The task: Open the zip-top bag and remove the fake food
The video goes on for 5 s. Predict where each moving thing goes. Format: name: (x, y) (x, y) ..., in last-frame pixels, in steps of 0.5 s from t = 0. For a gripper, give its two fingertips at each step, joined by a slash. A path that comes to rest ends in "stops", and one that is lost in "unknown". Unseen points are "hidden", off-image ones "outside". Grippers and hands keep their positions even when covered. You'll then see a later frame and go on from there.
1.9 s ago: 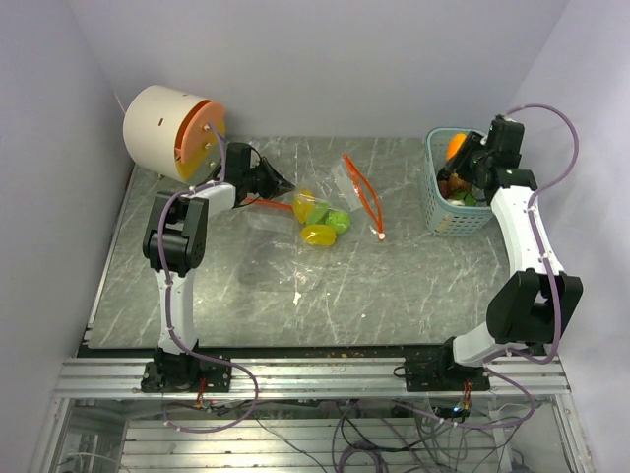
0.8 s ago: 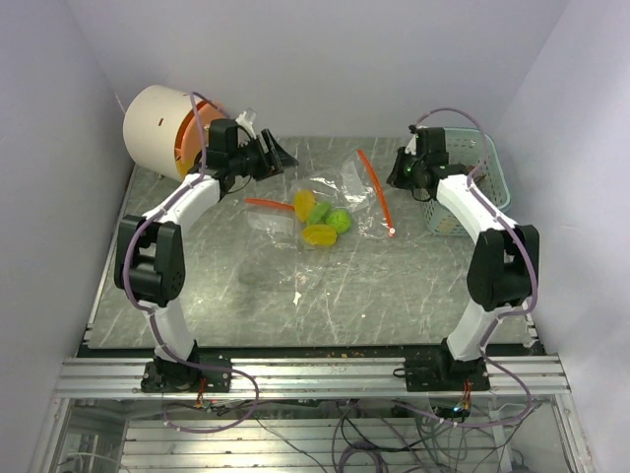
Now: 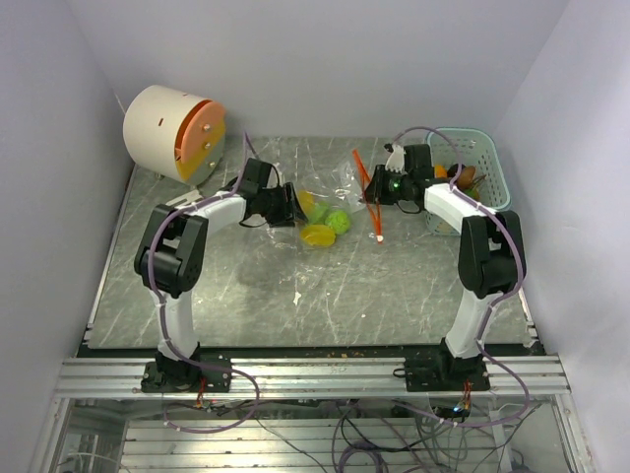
clear zip-top bag with orange zipper: (336, 200) (338, 202) (337, 204) (337, 204) (333, 201) (335, 201) (337, 200) (331, 200) (324, 201) stops
round green fake vegetable: (338, 221) (342, 218) (343, 213) (347, 210) (382, 181) (412, 157) hidden hidden hidden hidden (444, 184)
yellow fake pepper: (318, 235) (331, 233) (332, 233) (332, 233) (323, 231) (324, 229) (326, 228) (321, 229) (315, 231) stops
robot's left gripper: (296, 226)/(309, 222) (313, 235)/(314, 235) (314, 235)/(314, 235) (315, 235)/(315, 235) (304, 225)/(305, 225) (305, 221)/(306, 221) (307, 220)/(307, 219) (297, 225)/(297, 225) stops
robot's right gripper: (359, 200)/(361, 200) (344, 208)/(353, 210) (333, 218)/(350, 220) (333, 211)/(346, 213) (373, 179)/(390, 182) (439, 157)/(457, 167) (439, 159)/(467, 171) (387, 179)/(396, 180) (367, 184)/(372, 184) (361, 187)/(361, 187) (341, 206)/(341, 206)

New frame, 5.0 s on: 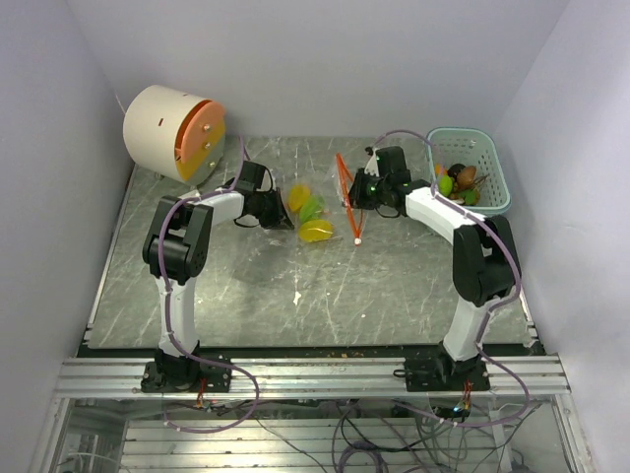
clear zip-top bag with orange zipper: (322, 202) (320, 204) (318, 207) (316, 212) (314, 217) (311, 221) (310, 225) (316, 220) (323, 211) stops
yellow fake pepper: (315, 231) (312, 232) (310, 233) (308, 238) (305, 241) (306, 243) (308, 240) (332, 216) (381, 176) (430, 171) (450, 185)
robot's right gripper: (342, 204)/(343, 204) (326, 222)/(333, 223) (313, 220)/(326, 222) (301, 235)/(316, 234) (307, 232)/(309, 232) (303, 234)/(316, 233) (305, 251)/(318, 247) (319, 239)/(327, 237) (365, 202)/(374, 202) (434, 164)/(444, 168) (443, 169)/(466, 181)

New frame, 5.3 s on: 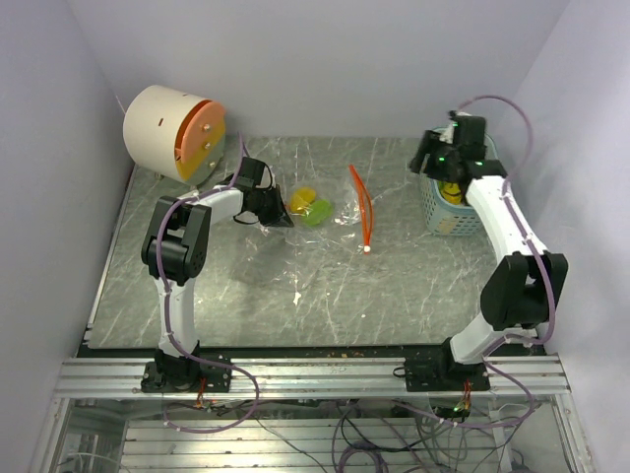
green fake starfruit: (317, 213) (317, 213) (317, 214) (314, 216) (315, 221) (315, 218) (362, 194) (409, 169) (433, 171) (448, 183) hidden
robot's left gripper: (293, 226)/(293, 225) (293, 228)/(293, 228) (293, 229)/(294, 229) (297, 231)/(297, 231) (311, 236)/(311, 236) (309, 236)/(310, 236) (299, 233)/(300, 233) (297, 231)/(298, 231) (293, 228)/(294, 228) (290, 212)/(290, 212) (290, 199)/(290, 199)
robot's right gripper: (411, 165)/(429, 170) (370, 193)/(375, 194) (342, 204)/(347, 205) (321, 215)/(336, 215) (312, 216)/(331, 215) (316, 209)/(323, 208) (349, 195)/(356, 196) (402, 162)/(410, 164) (457, 161)/(467, 167) (448, 160)/(470, 172) (392, 160)/(402, 163)

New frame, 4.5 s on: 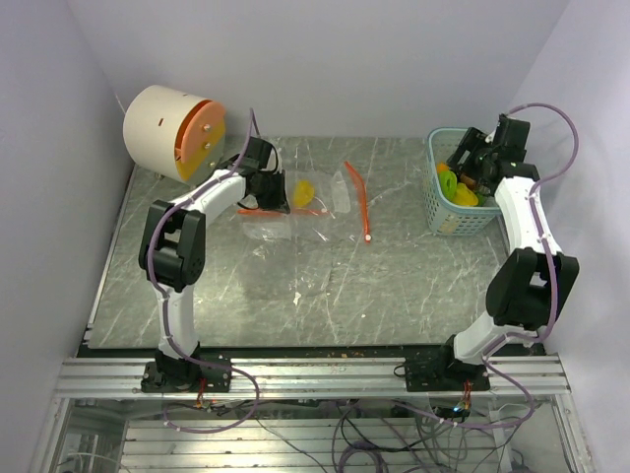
clear zip-top bag with orange zipper: (327, 203) (324, 201) (321, 199) (319, 199) (317, 199) (312, 197) (307, 194) (306, 194) stops
robot's left gripper: (290, 212)/(291, 212) (290, 200)/(290, 200) (286, 215)/(286, 215) (277, 229)/(278, 229) (278, 229)/(278, 229) (277, 228)/(278, 228) (276, 230)/(277, 230) (274, 232)/(274, 232) stops
robot's right gripper: (448, 161)/(470, 173) (392, 160)/(402, 163) (368, 182)/(374, 184) (358, 188)/(364, 189) (338, 181)/(344, 182) (313, 196)/(322, 197) (299, 197)/(315, 196) (300, 202)/(312, 200) (321, 200)/(329, 199) (316, 181)/(328, 180) (306, 186)/(309, 186)

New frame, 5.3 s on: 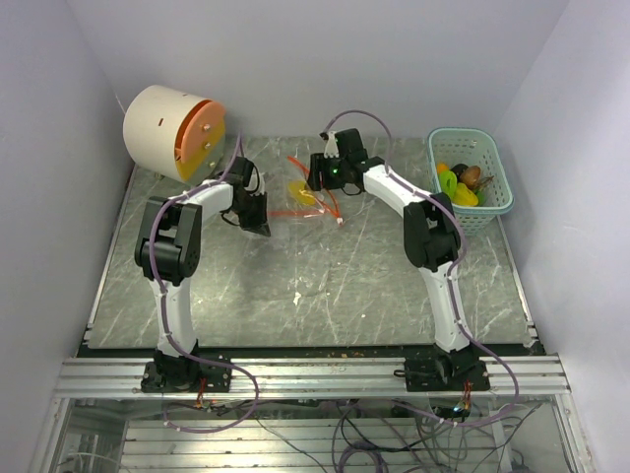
clear zip-top bag with orange zipper: (300, 195) (301, 195) (301, 194) (301, 194) (299, 194) (294, 192) (289, 192) (284, 194) (286, 194) (289, 196) (293, 197)
yellow fake starfruit: (302, 192) (302, 192) (302, 192) (302, 192) (300, 192) (295, 193) (283, 192) (275, 193) (277, 192) (279, 192) (282, 193)
robot's left gripper: (270, 235)/(270, 235) (270, 235)/(271, 235) (270, 235)/(271, 235) (270, 235)/(271, 235) (270, 235)/(271, 235) (271, 236)/(271, 235) (270, 237)/(271, 237) (269, 239)/(269, 239) (268, 240)/(269, 240) (262, 216)/(263, 216) (263, 211)/(264, 211)
robot's right gripper: (306, 188)/(318, 187) (321, 170)/(323, 170) (320, 172)/(320, 172) (316, 181)/(316, 181) (302, 187)/(302, 187) (295, 196)/(308, 193) (287, 194)/(305, 189) (273, 201)/(281, 197) (284, 204)/(285, 203) (306, 196)/(306, 196) (310, 192)/(310, 192)

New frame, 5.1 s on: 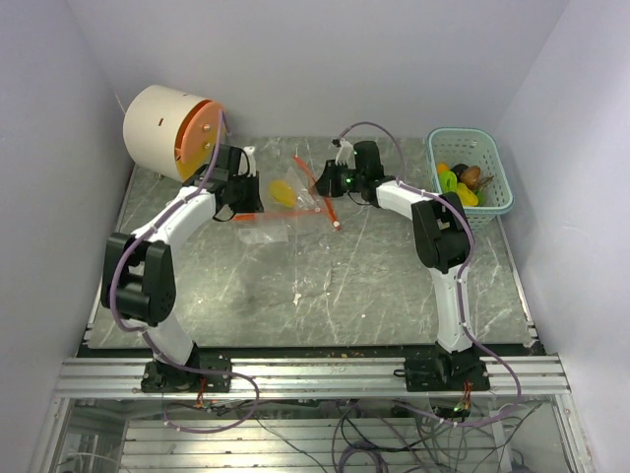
clear zip-top bag with orange zipper: (293, 197) (289, 199) (287, 198) (289, 208) (293, 220) (298, 228) (300, 234) (301, 234) (302, 233) stops
empty clear zip-top bag: (283, 254) (283, 254) (283, 254) (282, 258) (281, 263) (279, 270) stops
yellow fake starfruit: (282, 193) (276, 203) (276, 197) (282, 200) (291, 207) (296, 215) stops
robot's left gripper: (264, 209)/(265, 209) (269, 207)/(270, 207) (253, 235)/(254, 235) (254, 221)/(255, 221) (255, 233)/(256, 233) (259, 246)/(261, 246) (241, 235)/(260, 237) (288, 210)/(289, 210) (282, 224)/(282, 224) (281, 229)/(281, 229) (282, 233)/(282, 233)
robot's right gripper: (309, 191)/(309, 191) (302, 187)/(302, 187) (317, 167)/(320, 167) (311, 177)/(318, 179) (302, 213)/(302, 213) (317, 218)/(319, 218) (329, 204)/(336, 204) (340, 201)/(340, 201) (325, 207)/(326, 207) (314, 215)/(315, 215) (301, 217)/(310, 216)

